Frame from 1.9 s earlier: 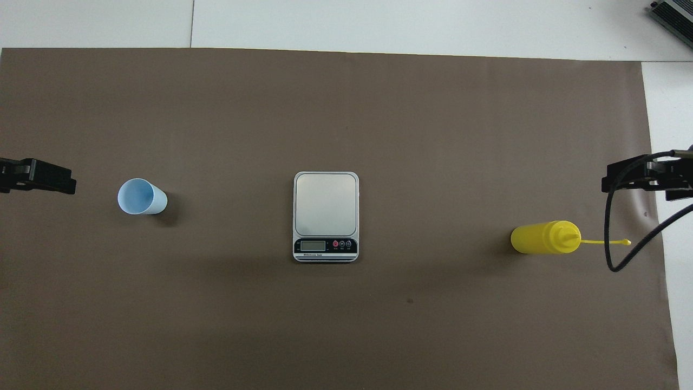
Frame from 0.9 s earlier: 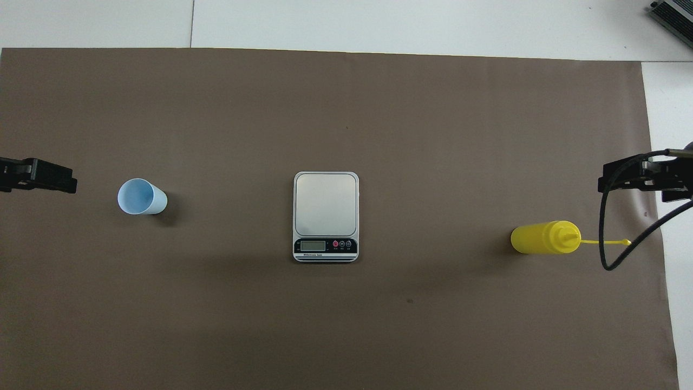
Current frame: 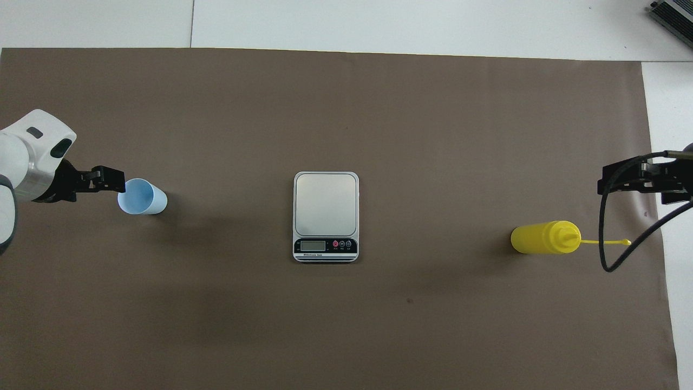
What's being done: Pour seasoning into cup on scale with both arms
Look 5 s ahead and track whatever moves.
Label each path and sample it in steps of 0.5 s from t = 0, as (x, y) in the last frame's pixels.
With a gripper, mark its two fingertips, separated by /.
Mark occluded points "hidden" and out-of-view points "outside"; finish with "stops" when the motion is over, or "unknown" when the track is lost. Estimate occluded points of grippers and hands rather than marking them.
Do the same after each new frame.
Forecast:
light blue cup: (142, 197) (142, 197) (142, 197) (143, 197) (139, 194) (130, 178) (136, 156) (238, 154) (309, 175) (317, 184) (315, 183)
robot's left gripper: (117, 186)/(70, 195) (127, 200)/(85, 211) (135, 198)/(95, 210) (138, 198)/(105, 208) (122, 198)/(120, 198) (110, 171)/(108, 172) (177, 151)/(176, 152) (261, 160)/(260, 161) (297, 182)/(295, 183) (303, 189)/(302, 190) (300, 187)/(299, 188)

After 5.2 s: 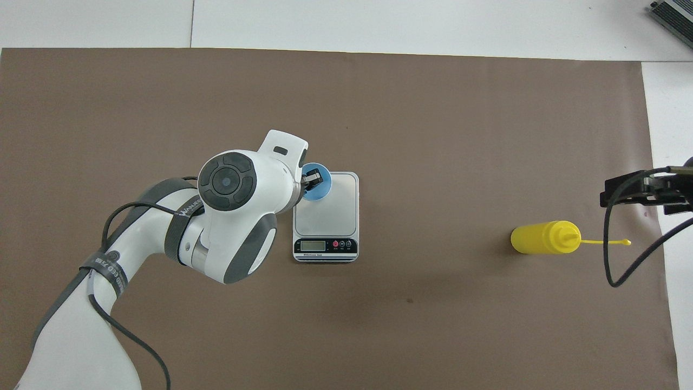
robot's left gripper: (301, 187)/(299, 188) (304, 187)/(299, 190) (307, 175)/(273, 190) (247, 158)/(202, 170) (178, 159)/(130, 166) (128, 170)/(78, 174) (85, 169)/(28, 172) (74, 174)/(15, 176) (70, 188)/(9, 188) stops
robot's right gripper: (667, 207)/(607, 201) (667, 208)/(607, 202) (667, 208)/(607, 202) (667, 208)/(607, 202) (673, 206)/(613, 204) outside/(648, 213) outside/(679, 242) outside/(677, 258) (683, 223)/(656, 257) (637, 227)/(619, 262) (605, 228)/(590, 264)

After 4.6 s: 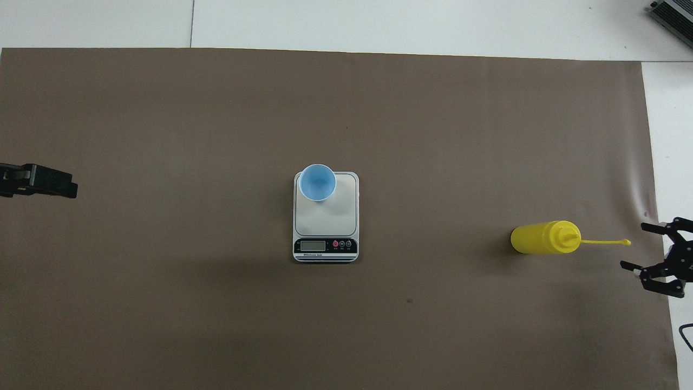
yellow squeeze bottle: (546, 237) (546, 237) (546, 237) (545, 237) (543, 237) (540, 230) (544, 208) (550, 193) (483, 184) (387, 173) (382, 165)
robot's right gripper: (628, 227)/(611, 262) (597, 228)/(583, 264) (558, 222)/(548, 260) (551, 219)/(539, 256) (534, 221)/(526, 249) (528, 207)/(522, 230) (535, 189)/(530, 212) (525, 163)/(520, 188) (446, 165)/(441, 187) (395, 160)/(390, 182) (381, 148)/(381, 170)

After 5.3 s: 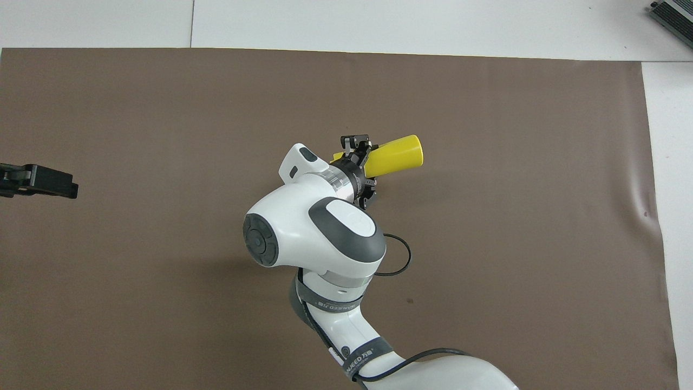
yellow squeeze bottle: (381, 158) (381, 159) (392, 147) (395, 139) (393, 139) (394, 153) (435, 155) (446, 160) (462, 167) (505, 168) (510, 174)
robot's right gripper: (374, 146)/(378, 168) (376, 146)/(386, 167) (379, 136)/(393, 156) (381, 127)/(396, 147) (379, 127)/(395, 147) (379, 139)/(391, 160) (426, 139)/(423, 164) (446, 146)/(434, 171) (468, 156)/(452, 178) (505, 160)/(487, 179) (508, 166)/(493, 184)

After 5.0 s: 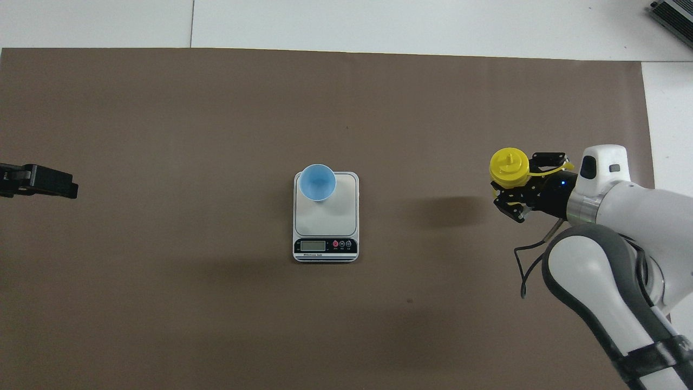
yellow squeeze bottle: (510, 173) (527, 190) (541, 210) (542, 212) stops
robot's right gripper: (508, 165)/(493, 184) (523, 185)/(510, 202) (536, 199)/(523, 215) (552, 194)/(529, 224) (553, 194)/(529, 224) (558, 197)/(535, 228) (577, 223)/(561, 256) (623, 213)/(605, 249) (673, 194)/(650, 232) (689, 166)/(657, 205) (688, 166)/(643, 196)

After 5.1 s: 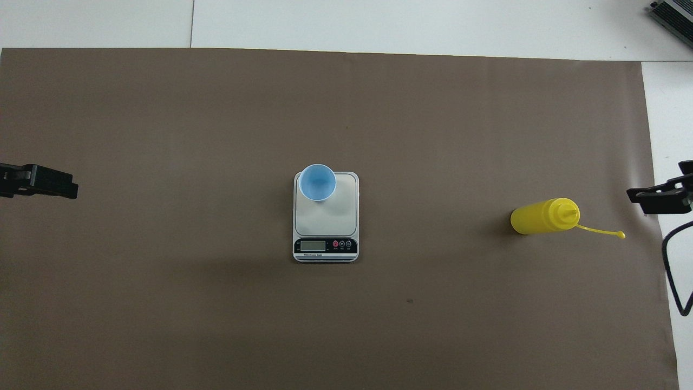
robot's right gripper: (683, 167)/(634, 193) (672, 173)/(610, 184) (673, 176)/(610, 174) (684, 172)/(620, 169) (679, 179)/(616, 175) (686, 180)/(623, 176) (684, 182)/(621, 177) (683, 182)/(621, 176) (666, 181)/(604, 177) (665, 182)/(603, 177) (662, 192)/(600, 187)

